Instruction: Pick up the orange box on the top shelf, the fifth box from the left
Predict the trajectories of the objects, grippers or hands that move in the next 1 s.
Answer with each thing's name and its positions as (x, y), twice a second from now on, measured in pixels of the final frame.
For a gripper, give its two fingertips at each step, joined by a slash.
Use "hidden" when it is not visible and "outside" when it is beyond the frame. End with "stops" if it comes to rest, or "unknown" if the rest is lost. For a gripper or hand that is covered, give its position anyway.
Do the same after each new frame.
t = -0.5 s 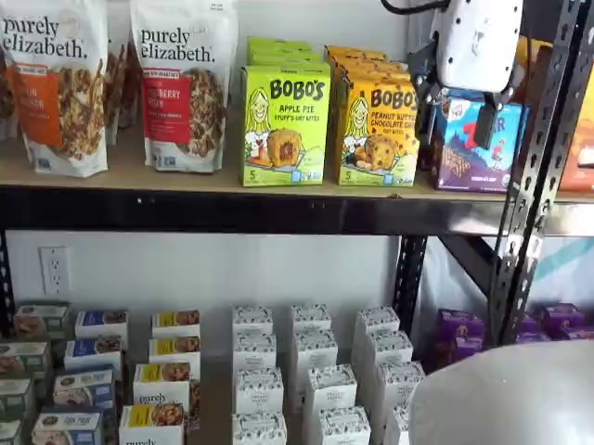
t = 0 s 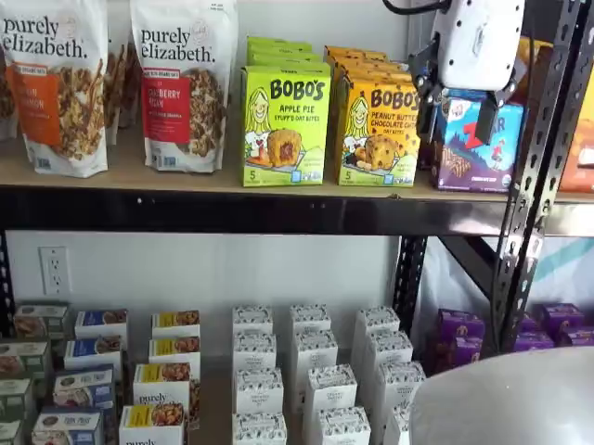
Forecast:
robot gripper: (423, 133)/(482, 142) (416, 121)/(473, 129) (401, 102)/(454, 109)

